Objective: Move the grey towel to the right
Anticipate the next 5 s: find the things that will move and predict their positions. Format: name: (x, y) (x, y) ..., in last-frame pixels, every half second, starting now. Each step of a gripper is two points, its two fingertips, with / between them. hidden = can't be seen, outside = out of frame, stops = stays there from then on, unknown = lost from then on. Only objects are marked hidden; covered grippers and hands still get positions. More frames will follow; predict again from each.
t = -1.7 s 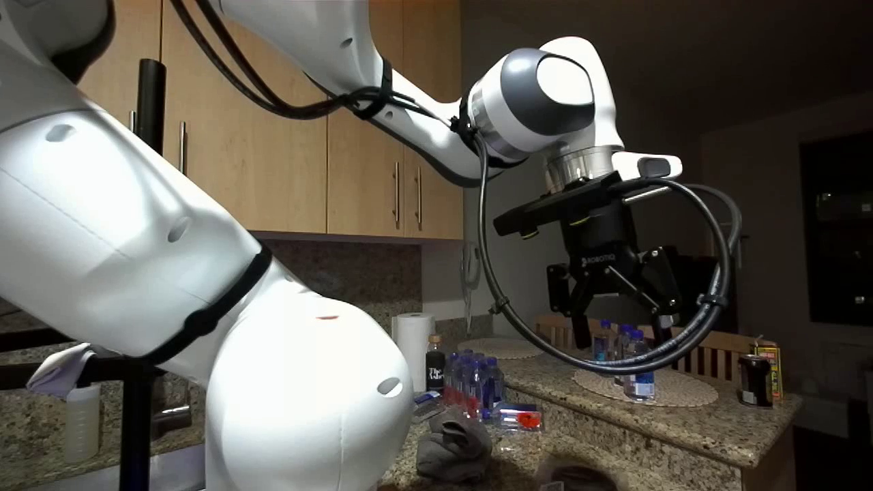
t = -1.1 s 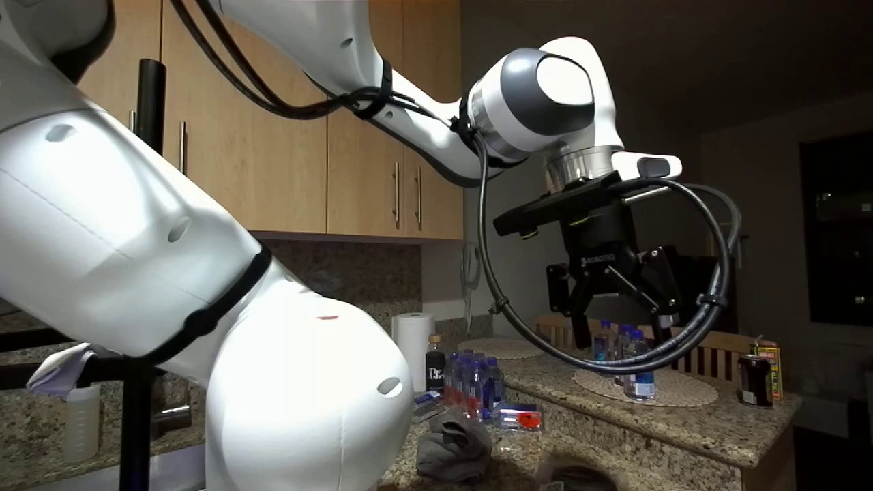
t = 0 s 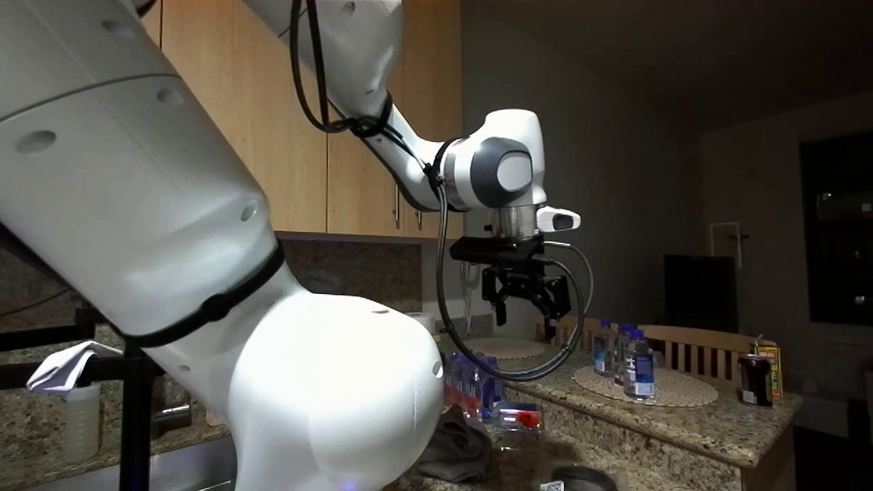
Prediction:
gripper: (549, 338)/(504, 326) (525, 342)/(485, 331) (524, 340)/(484, 330) (494, 336)/(456, 329) (488, 372)/(450, 367) (476, 386)/(441, 382) (470, 404)/(436, 403) (472, 416)/(438, 419) (461, 428)/(440, 431) (452, 431)/(447, 432) (450, 402)/(446, 402)

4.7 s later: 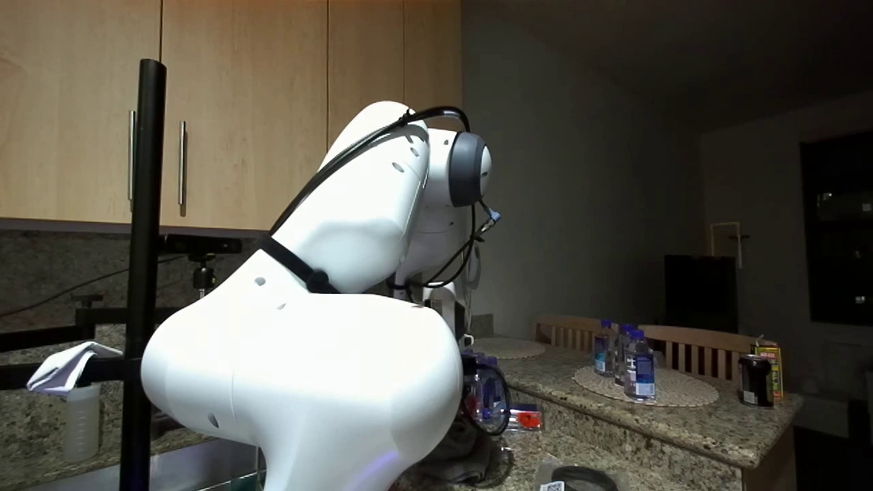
grey towel: (453, 447) (457, 435) (469, 409) (497, 410) (509, 427) (482, 427) (446, 416) (458, 426) (482, 435) (521, 443) (561, 452)
gripper: (449, 421)/(445, 421) (453, 383)/(449, 383) (471, 349)/(468, 349) (503, 338)/(500, 337) (514, 353)/(510, 352) (476, 350)/(472, 349) (437, 340)/(433, 338) (469, 356)/(465, 354) (499, 372)/(495, 370) (537, 382)/(533, 380) (585, 381)/(581, 380)

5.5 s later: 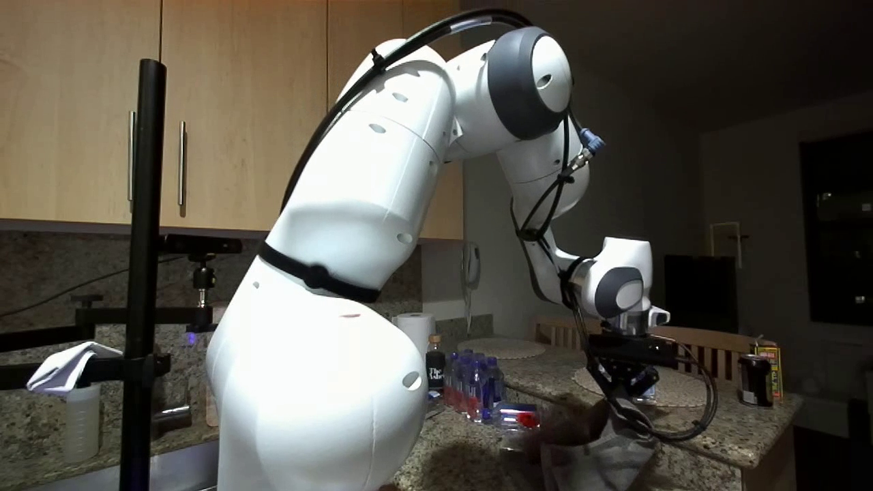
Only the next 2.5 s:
grey towel: (597, 460) (603, 469) (611, 474) stops
gripper: (622, 409)/(617, 408) (640, 448)/(628, 445) (664, 443)/(628, 433) (699, 405)/(651, 392) (680, 377)/(633, 365) (633, 329)/(584, 324)

